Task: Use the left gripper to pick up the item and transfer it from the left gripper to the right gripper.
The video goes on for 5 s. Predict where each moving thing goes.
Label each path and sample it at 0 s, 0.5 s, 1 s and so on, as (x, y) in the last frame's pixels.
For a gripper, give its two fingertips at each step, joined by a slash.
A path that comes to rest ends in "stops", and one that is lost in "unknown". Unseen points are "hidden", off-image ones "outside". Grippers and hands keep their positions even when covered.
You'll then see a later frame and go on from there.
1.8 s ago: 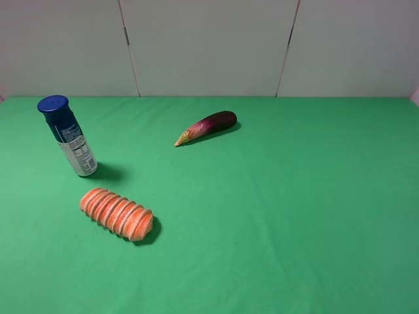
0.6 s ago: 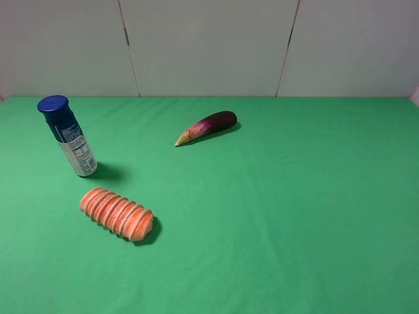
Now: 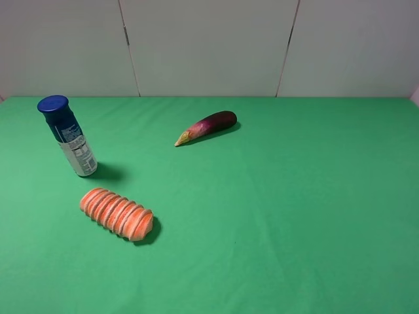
blue and white bottle: (69, 136) (69, 136) (69, 136) (69, 136) (69, 136) (69, 136) (69, 136) (70, 136) (58, 113) (59, 79) (100, 68)
left gripper: outside outside (0, 83)/(55, 82) (5, 98)/(66, 98) (29, 120)/(85, 121) (39, 128)/(88, 130) (45, 133)/(87, 135) (49, 134)/(82, 136) (37, 109)/(67, 112) (37, 76)/(68, 75) (80, 67)/(108, 58)

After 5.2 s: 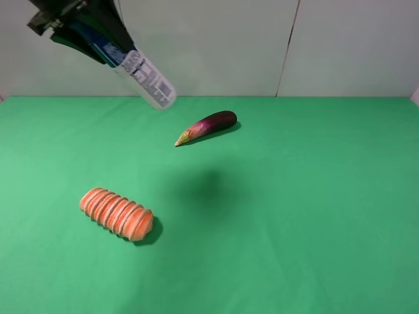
blue and white bottle: (123, 63) (189, 70) (234, 78) (258, 81) (280, 91) (282, 93) (282, 95) (277, 98) (273, 99) stops
left gripper: (104, 63)/(130, 50) (167, 68)/(198, 60) (209, 75)/(244, 67) (231, 79)/(266, 70) (252, 91)/(286, 79) (255, 94)/(289, 82) (255, 95)/(289, 84) (250, 98)/(284, 89) (246, 100)/(280, 92) (246, 100)/(280, 93) (242, 98)/(288, 87)
right gripper: outside outside outside (362, 121)/(392, 73) (287, 136)/(330, 83) (256, 133)/(300, 83) (245, 131)/(290, 82) (248, 127)/(283, 89) (252, 124)/(277, 96) (254, 124)/(276, 99) (255, 126)/(277, 101)

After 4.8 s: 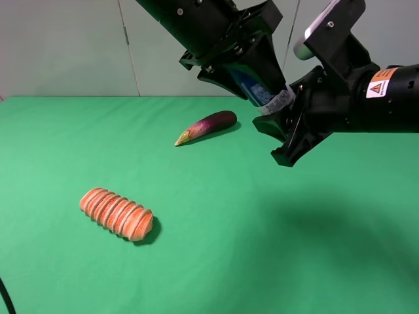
blue and white bottle: (272, 100) (274, 104) (274, 105) (274, 105) (274, 105) (274, 105) (274, 105) (274, 105) (274, 104) (275, 108) (280, 128)
left gripper: (246, 99)/(282, 92) (237, 95)/(297, 80) (221, 92)/(280, 88) outside outside outside outside outside outside outside outside
right gripper: (254, 124)/(276, 99) (256, 129)/(278, 103) (256, 129)/(278, 103) (256, 129)/(278, 103) (256, 129)/(278, 103) (256, 129)/(278, 103) (256, 129)/(278, 103) (256, 129)/(279, 104) (255, 128)/(280, 104) (256, 132)/(281, 109) (261, 152)/(286, 128)

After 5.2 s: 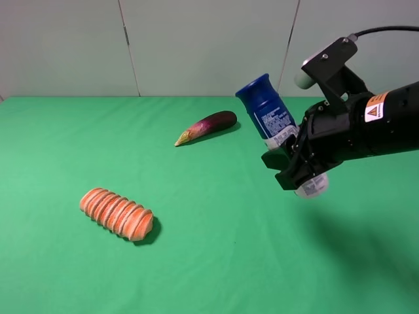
blue and white bottle: (282, 137) (306, 149) (318, 156) (301, 154) (297, 171) (294, 180) stops
right gripper: (263, 160)/(288, 136) (286, 170)/(311, 148) (299, 175)/(324, 156) (287, 172)/(310, 156) (286, 189)/(307, 174) (282, 198)/(307, 181) (276, 199)/(313, 178) (278, 187)/(317, 167) (291, 155)/(336, 137) outside outside

